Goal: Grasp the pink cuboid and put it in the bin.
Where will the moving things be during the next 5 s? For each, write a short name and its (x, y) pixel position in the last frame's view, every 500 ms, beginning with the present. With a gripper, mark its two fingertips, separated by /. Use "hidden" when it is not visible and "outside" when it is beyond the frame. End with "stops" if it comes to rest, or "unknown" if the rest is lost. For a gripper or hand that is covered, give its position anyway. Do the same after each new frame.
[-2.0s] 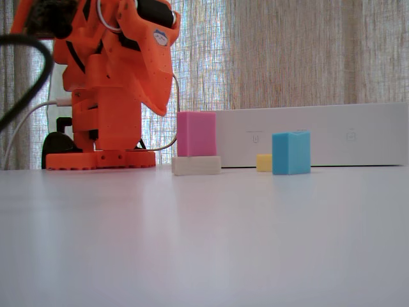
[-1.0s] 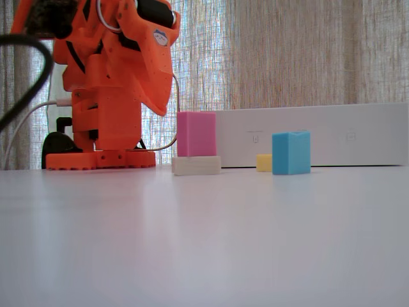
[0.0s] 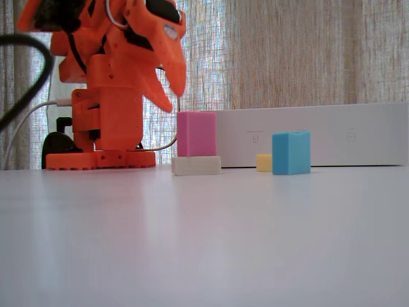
pink cuboid: (197, 134) (197, 134) (197, 134) (197, 134) (197, 134) (197, 132) hidden (309, 0) hidden hidden hidden
orange robot gripper: (170, 112)/(180, 97) outside (181, 71)/(239, 48) (167, 116)/(220, 105) (181, 128)/(222, 120) (187, 130)/(203, 129) outside outside (281, 95)/(339, 70) outside outside

